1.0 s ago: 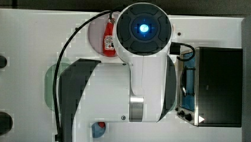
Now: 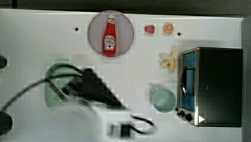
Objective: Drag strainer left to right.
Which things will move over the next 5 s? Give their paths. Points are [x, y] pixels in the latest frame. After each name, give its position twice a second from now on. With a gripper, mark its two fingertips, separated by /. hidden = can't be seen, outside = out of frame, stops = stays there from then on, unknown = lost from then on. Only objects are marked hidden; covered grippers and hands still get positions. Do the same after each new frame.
green oval strainer: [63, 87] [63, 87] [63, 87] [63, 87] [63, 87] [63, 87] [63, 87] [72, 86] [87, 83] [98, 84] [107, 83]
gripper: [103, 110]/[82, 86] [51, 105]/[41, 84] [43, 101]/[38, 82] [56, 100]/[55, 83] [64, 93]/[64, 77] [69, 91]/[69, 76] [71, 90]/[71, 74] [85, 92]/[86, 76] [98, 88]/[99, 72] [109, 91]/[109, 75] [118, 87]/[118, 71]

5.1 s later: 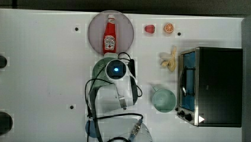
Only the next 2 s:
green oval strainer: [109, 82] [125, 82] [132, 85] [135, 85] [136, 84]
gripper: [122, 86]/[121, 70] [136, 86]/[136, 70] [140, 91]/[141, 75] [145, 90]/[143, 74] [144, 88]/[137, 70]

